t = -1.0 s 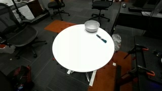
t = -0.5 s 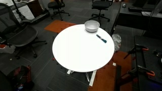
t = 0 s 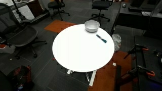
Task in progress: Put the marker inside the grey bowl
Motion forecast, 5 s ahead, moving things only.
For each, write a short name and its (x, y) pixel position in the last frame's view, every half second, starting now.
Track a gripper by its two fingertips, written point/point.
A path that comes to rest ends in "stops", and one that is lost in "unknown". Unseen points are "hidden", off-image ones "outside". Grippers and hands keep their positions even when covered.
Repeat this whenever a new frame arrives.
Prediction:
gripper: outside/(133, 5) (124, 0)/(126, 6) (122, 6)/(119, 10) (120, 11)/(115, 14) (117, 18)/(111, 21) (115, 25)/(108, 28) (113, 31)/(106, 34) (111, 34)/(104, 37) (108, 37)/(102, 40) (107, 38)/(101, 41) (103, 38)/(100, 40)

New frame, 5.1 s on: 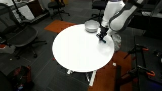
teal marker: (101, 39) (101, 37) (98, 30) (97, 25) (96, 21) (94, 17) (93, 21) (92, 25) (91, 27) stops
gripper: (102, 39)/(101, 39) (102, 38)/(100, 38) (99, 30)/(98, 30) (98, 21)/(96, 21) (95, 17)/(94, 17) (95, 17)/(93, 17) (95, 21)/(93, 21) (95, 22)/(92, 23) (96, 19)/(89, 20) (98, 13)/(90, 14) (105, 11)/(98, 13)

